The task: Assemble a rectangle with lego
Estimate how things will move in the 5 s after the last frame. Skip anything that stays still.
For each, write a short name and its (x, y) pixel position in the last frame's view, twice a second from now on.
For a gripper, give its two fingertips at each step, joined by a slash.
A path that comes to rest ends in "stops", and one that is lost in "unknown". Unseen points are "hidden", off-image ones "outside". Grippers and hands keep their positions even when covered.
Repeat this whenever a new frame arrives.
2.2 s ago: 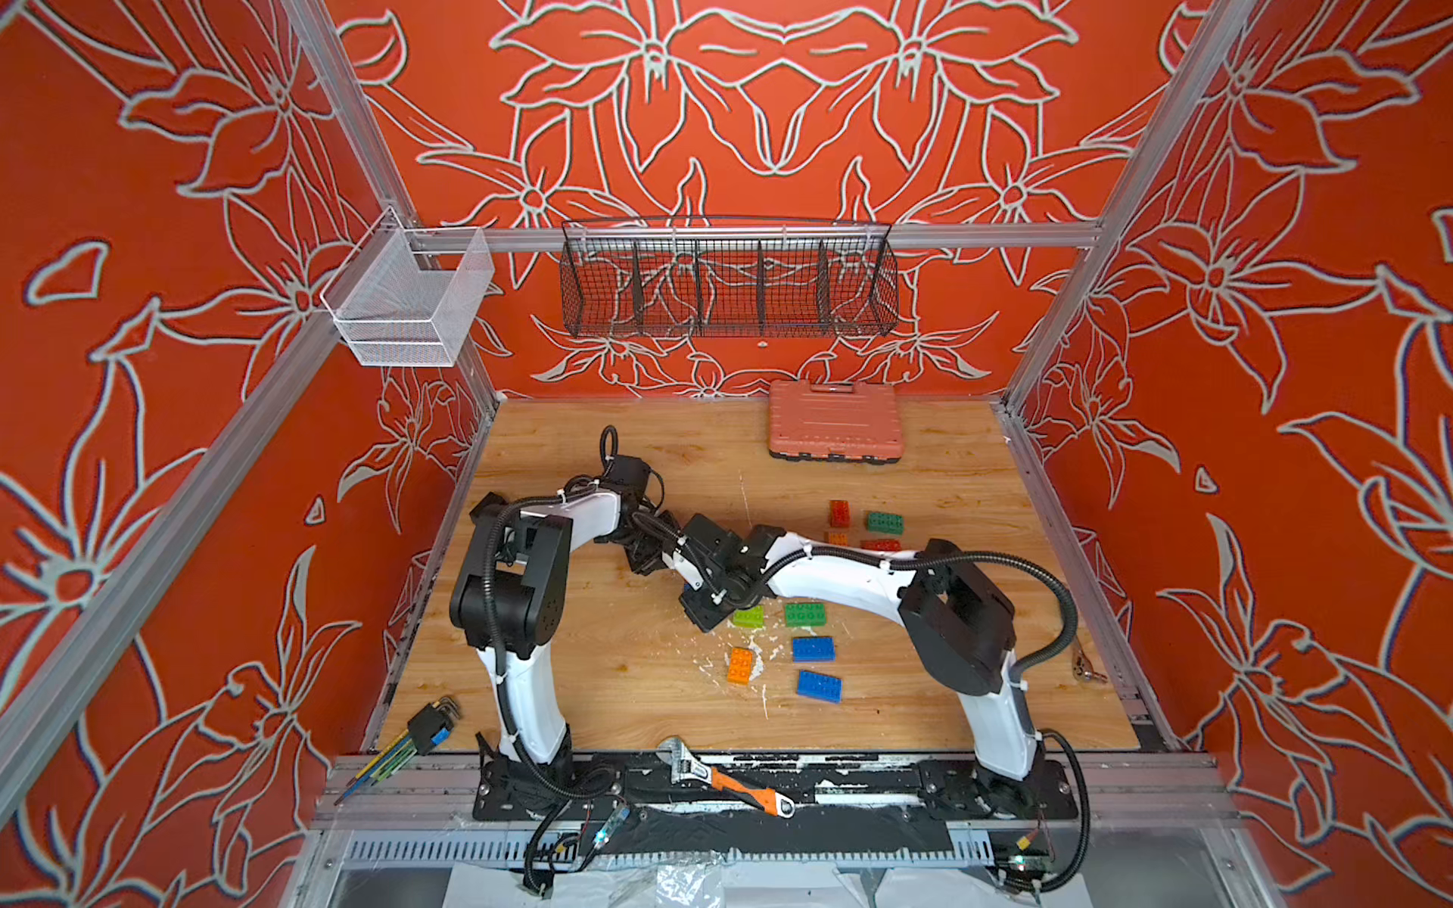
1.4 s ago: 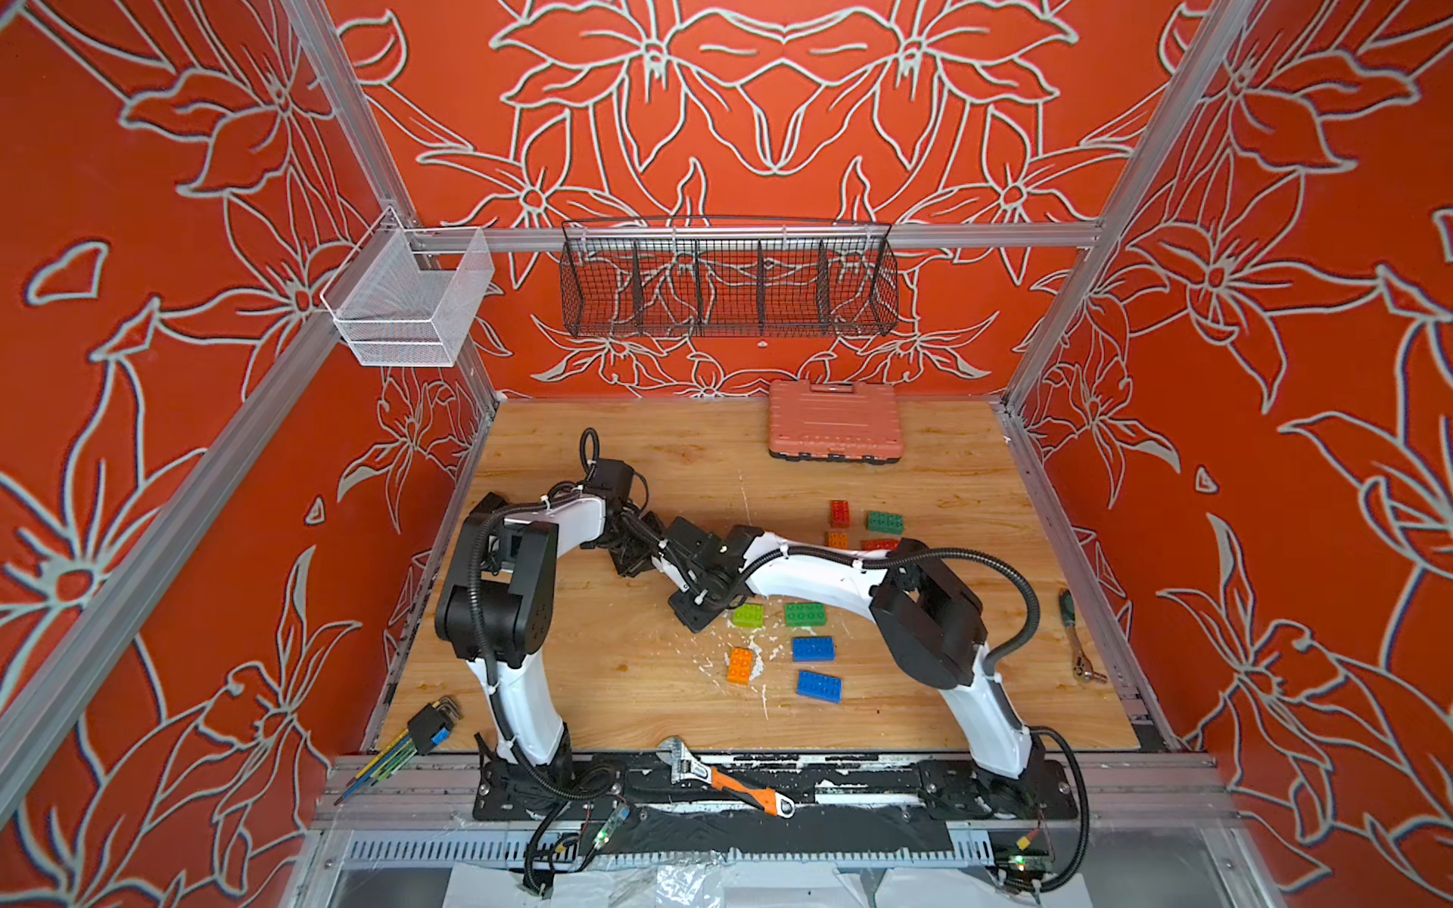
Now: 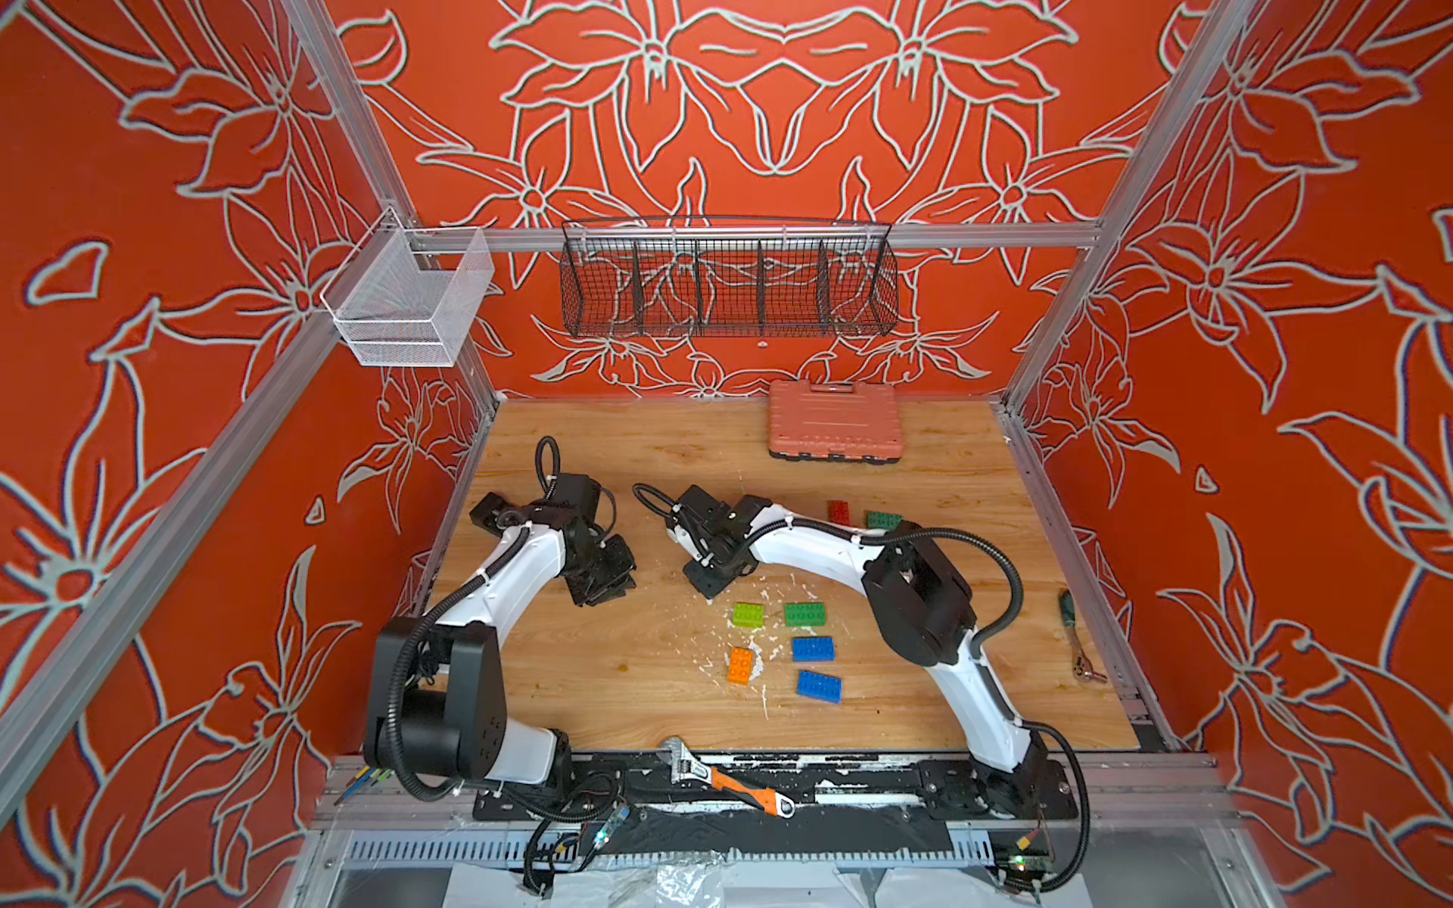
left gripper: (606, 604)/(636, 586) (636, 640)/(683, 629) (701, 621)/(744, 624) (734, 605)/(761, 620) (738, 611)/(761, 624) (740, 610)/(763, 621) (737, 612)/(764, 620) (730, 618)/(761, 623) (729, 620)/(761, 624) (723, 622)/(757, 628) (706, 640)/(747, 647)
right gripper: (690, 577)/(708, 597) (713, 567)/(736, 586) (799, 537)/(816, 556) (831, 524)/(844, 545) (828, 525)/(842, 545) (826, 527)/(842, 545) (823, 530)/(839, 548) (820, 533)/(836, 551) stops

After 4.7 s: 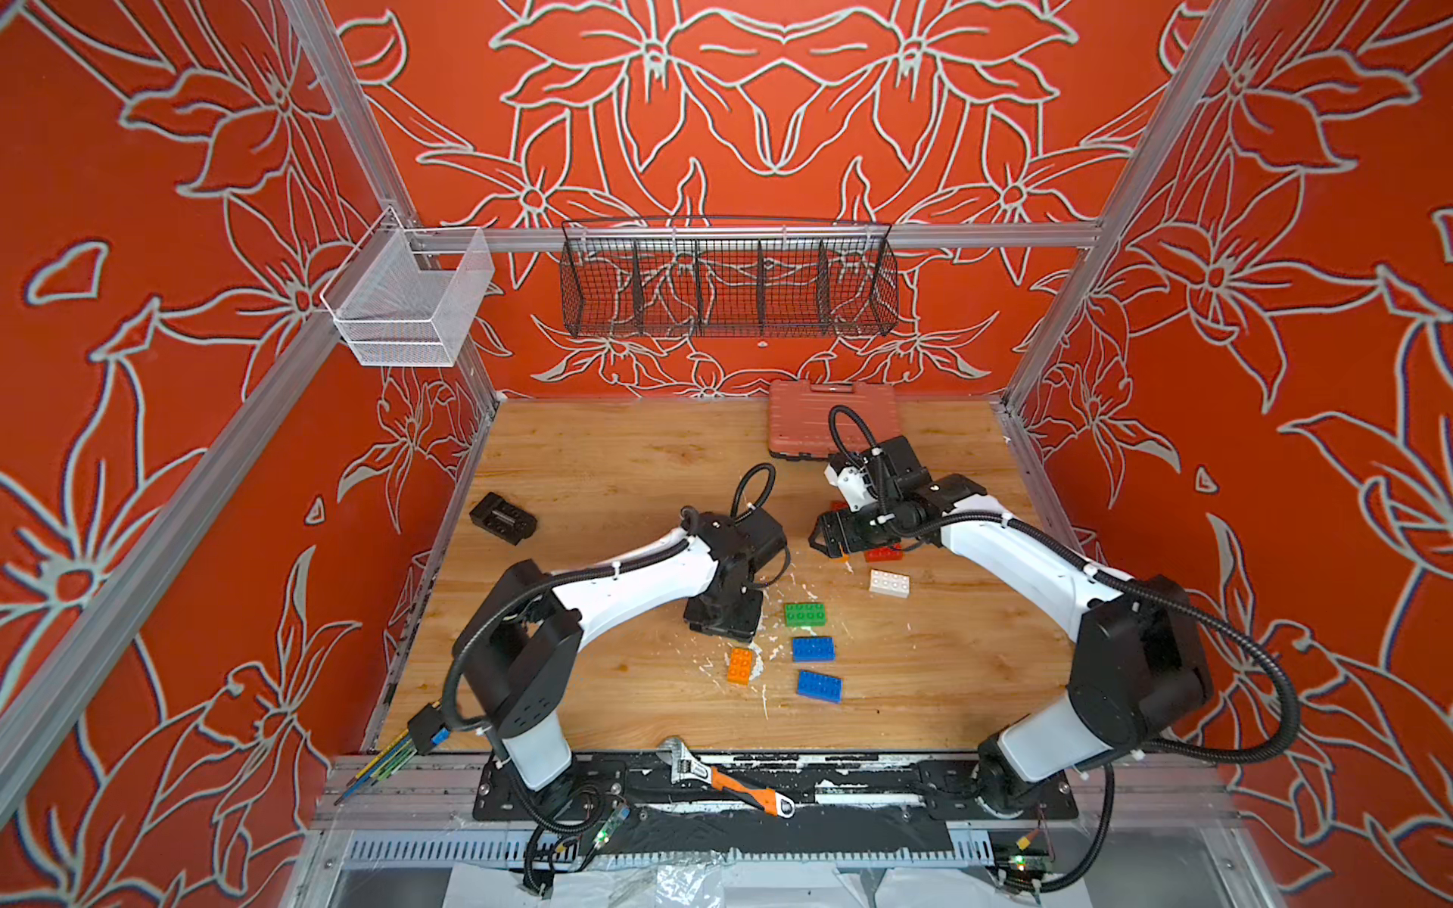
left gripper: (704, 633)/(745, 640) (707, 646)/(748, 653) (711, 658)/(752, 666) (712, 664)/(753, 673) (709, 660)/(750, 669) stops

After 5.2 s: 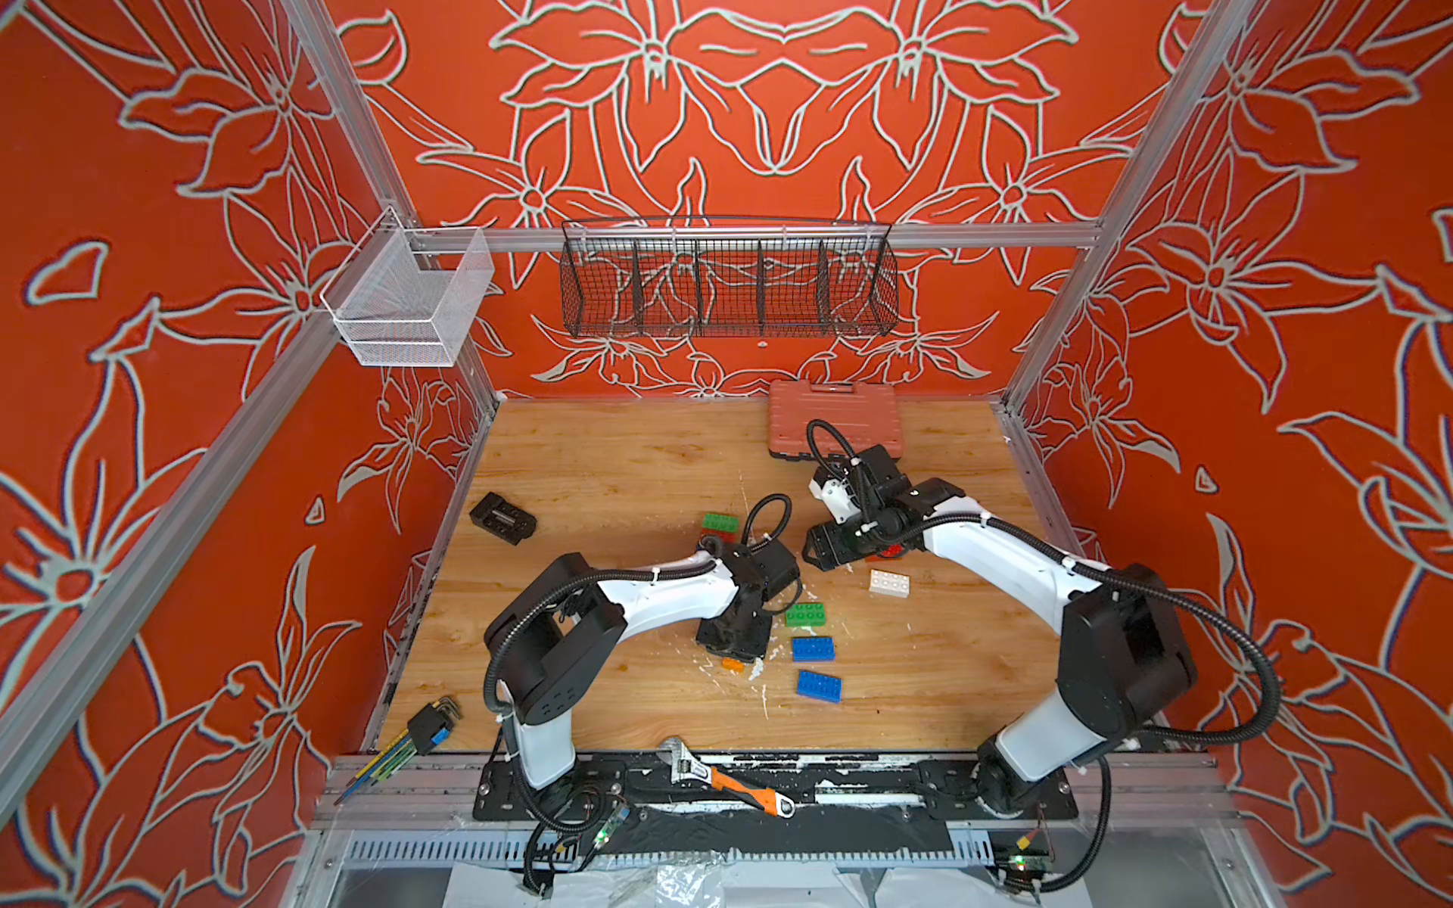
left gripper: (713, 651)/(754, 661) (713, 651)/(754, 661) (713, 651)/(754, 661) (713, 651)/(754, 661) (707, 646)/(755, 657) (659, 601)/(710, 597) (649, 596)/(702, 589) (655, 595)/(707, 589) stops
right gripper: (804, 552)/(824, 570) (804, 552)/(824, 570) (804, 552)/(824, 570) (804, 554)/(824, 572) (803, 553)/(824, 571) (790, 533)/(816, 551) (786, 554)/(820, 569) (814, 618)/(851, 626) (810, 647)/(843, 651) (804, 656)/(836, 659) (801, 655)/(833, 657)

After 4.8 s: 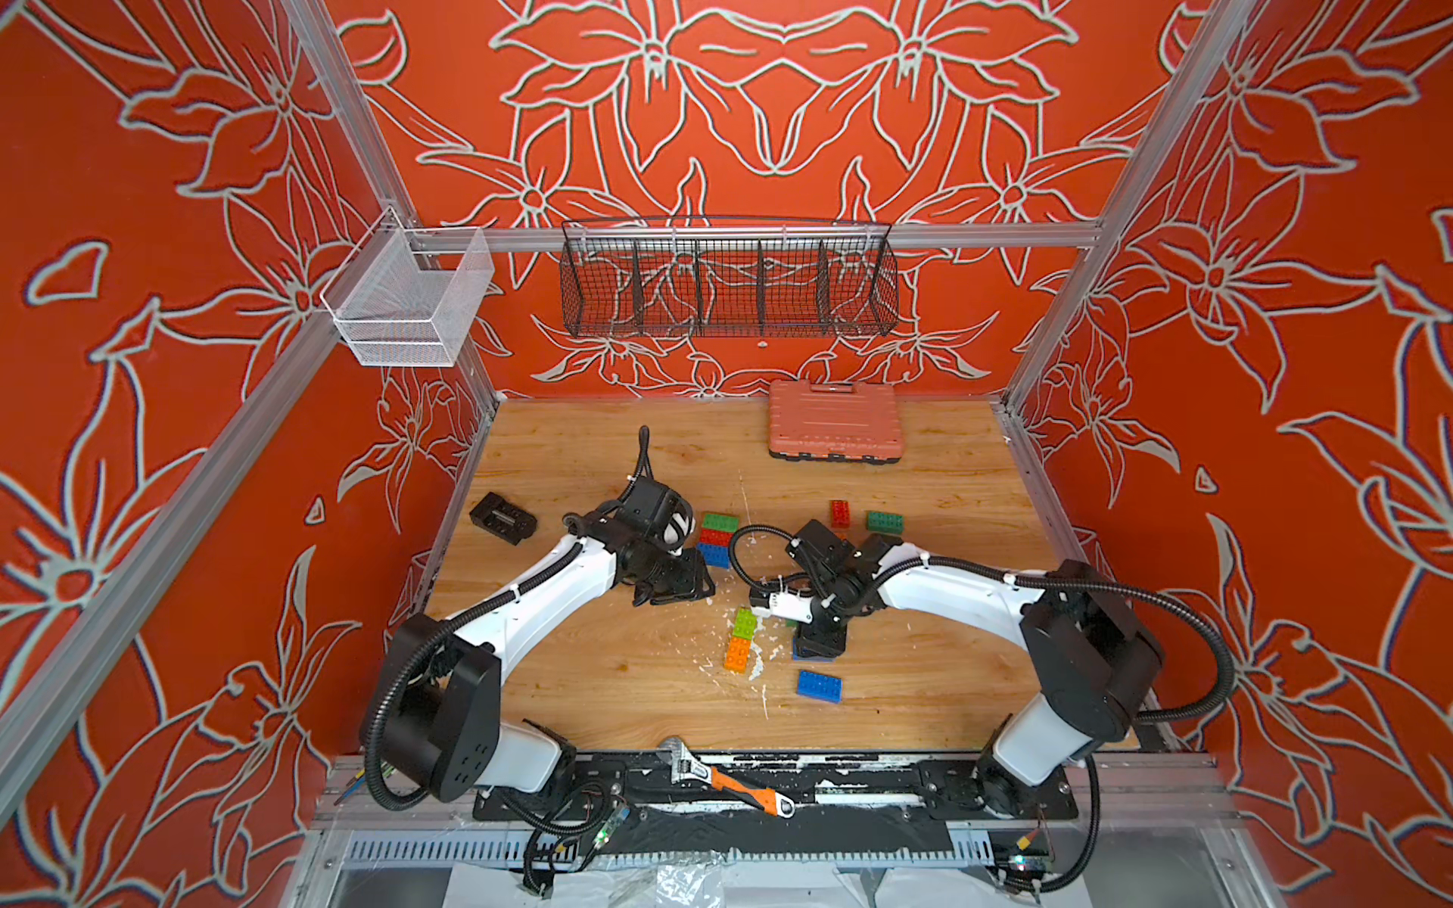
blue lego brick: (813, 647) hidden hidden hidden (756, 636) stops
left gripper: (661, 599)/(711, 592) (661, 606)/(711, 599) (658, 608)/(708, 599) (607, 621)/(653, 597) stops
right gripper: (801, 654)/(833, 656) (799, 656)/(833, 658) (790, 647)/(824, 649) (754, 628)/(790, 632) (739, 635)/(773, 637) stops

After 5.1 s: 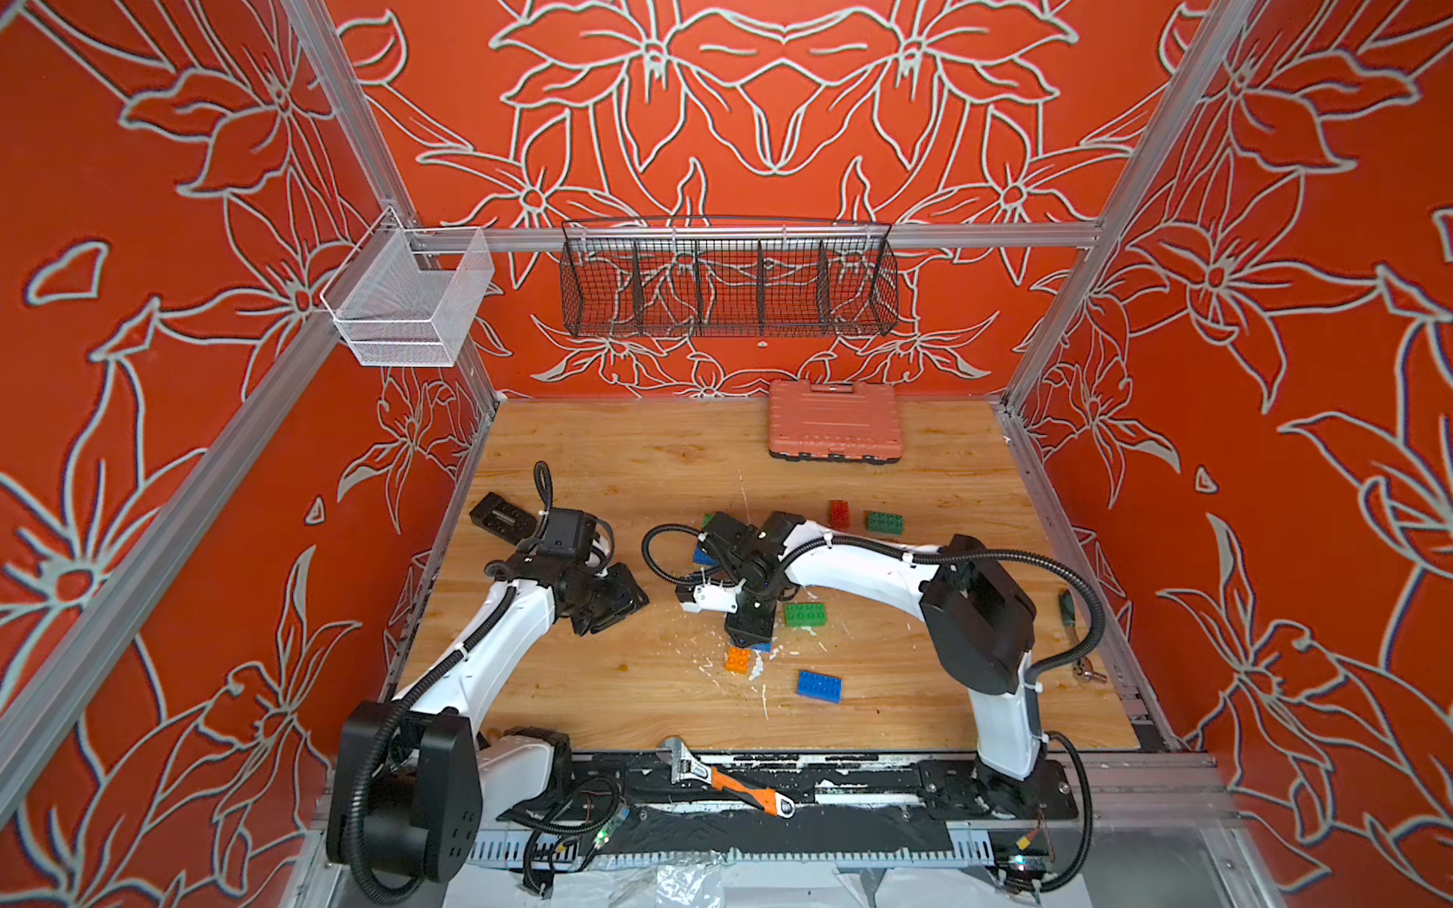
left gripper: (599, 627)/(647, 599) (599, 627)/(647, 599) (599, 627)/(647, 599) (599, 627)/(647, 599) (599, 627)/(647, 599) (599, 627)/(647, 599) (599, 627)/(647, 599) (597, 620)/(644, 593) (601, 616)/(646, 591) (630, 634)/(675, 619) (655, 648)/(702, 639)
right gripper: (731, 640)/(765, 642) (731, 640)/(765, 642) (731, 640)/(765, 644) (730, 641)/(765, 646) (728, 642)/(764, 647) (722, 642)/(759, 647) (717, 645)/(752, 650) (720, 623)/(754, 634) (752, 571)/(781, 592) (769, 597)/(817, 602) (779, 615)/(835, 611)

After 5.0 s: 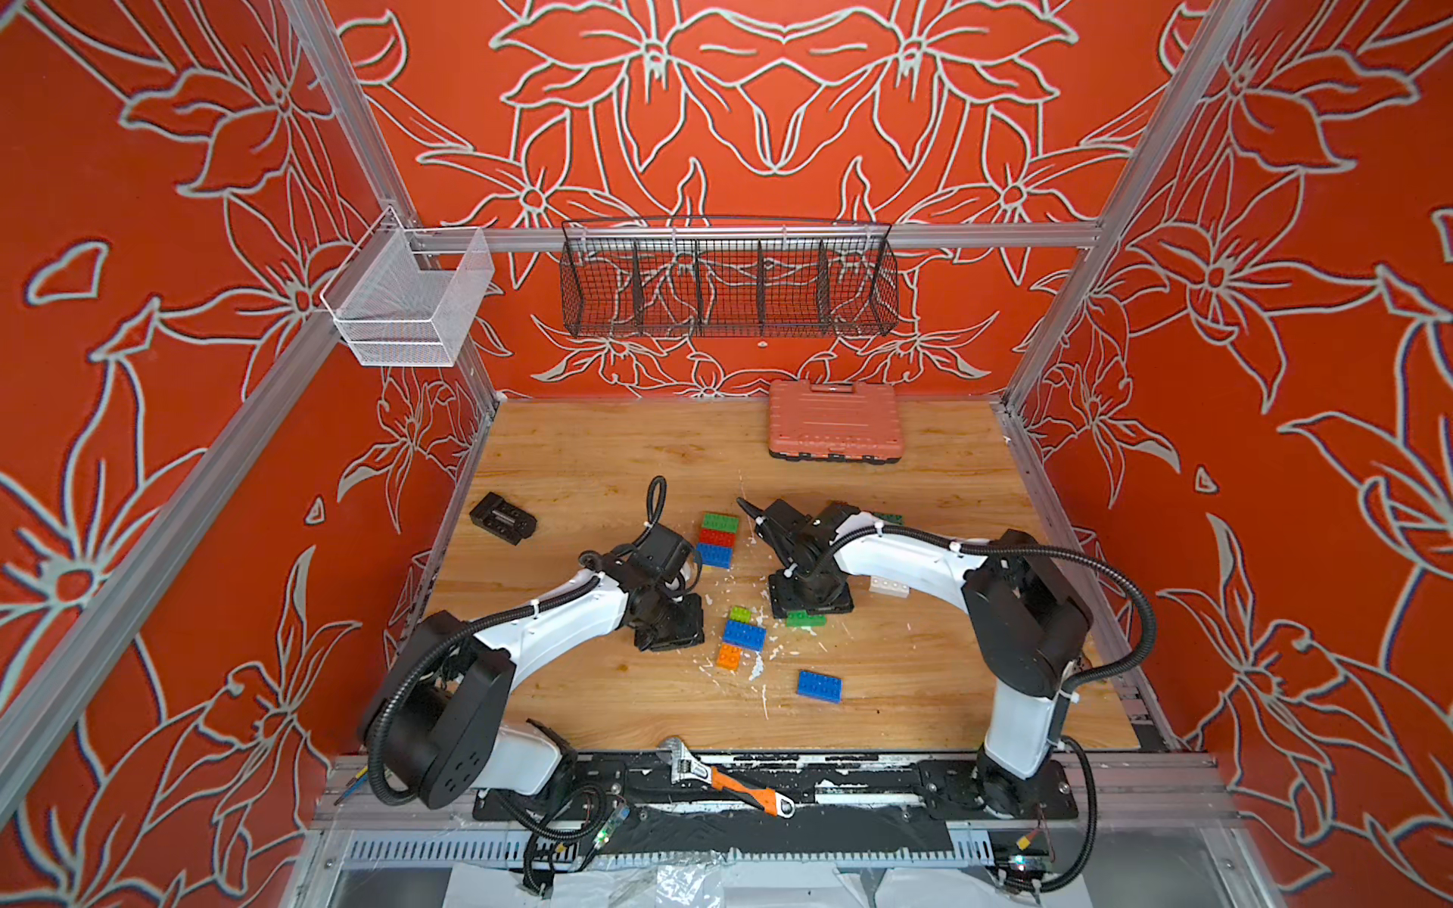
green lego brick: (804, 613) (803, 612) (796, 600) (777, 603) (759, 606) (747, 609) stops
left gripper: (654, 647)/(702, 638) (671, 656)/(714, 652) (682, 661)/(725, 658) (659, 668)/(703, 660) (635, 674)/(680, 662) (619, 680)/(664, 663) stops
right gripper: (779, 615)/(835, 611) (783, 614)/(828, 610) (775, 602)/(821, 595) (756, 604)/(802, 597) (737, 607)/(784, 600) (724, 609)/(772, 602) (724, 613)/(770, 604) (721, 618)/(768, 607) (720, 621)/(767, 608) stops

